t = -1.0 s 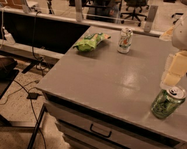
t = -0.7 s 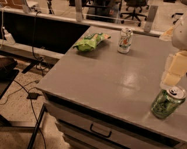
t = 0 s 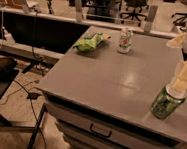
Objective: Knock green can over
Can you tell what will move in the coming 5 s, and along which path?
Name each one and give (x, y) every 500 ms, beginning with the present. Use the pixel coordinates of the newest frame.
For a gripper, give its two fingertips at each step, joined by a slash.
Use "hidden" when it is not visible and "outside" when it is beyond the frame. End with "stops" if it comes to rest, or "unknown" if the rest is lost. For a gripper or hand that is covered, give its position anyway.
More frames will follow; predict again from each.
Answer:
green soda can: (168, 102) (168, 102) (168, 102) (168, 102) (168, 102) (168, 102) (167, 101) (166, 100) (165, 99) (159, 88) (149, 77)
robot gripper: (174, 94)/(167, 45) (176, 107)/(170, 56) (178, 117)/(172, 64) (178, 120)/(171, 67) (175, 119)/(169, 67) (170, 117)/(165, 67) (164, 110)/(162, 73) (159, 101)/(158, 80) (158, 97)/(157, 82) (151, 85)/(151, 72) (140, 75)/(139, 61)

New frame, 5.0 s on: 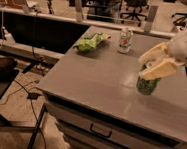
green soda can: (149, 77) (139, 73) (131, 70) (127, 69) (124, 68) (120, 68) (117, 69) (113, 70) (111, 72) (110, 74) (111, 71)
robot gripper: (140, 75)/(139, 61) (127, 71)/(128, 59) (118, 69)/(119, 58) (114, 69)/(116, 58) (111, 69)/(112, 59) (107, 71)/(109, 58) (103, 74)/(107, 56) (99, 78)/(104, 53) (97, 80)/(103, 48) (113, 83)/(117, 50) (134, 91)/(135, 54)

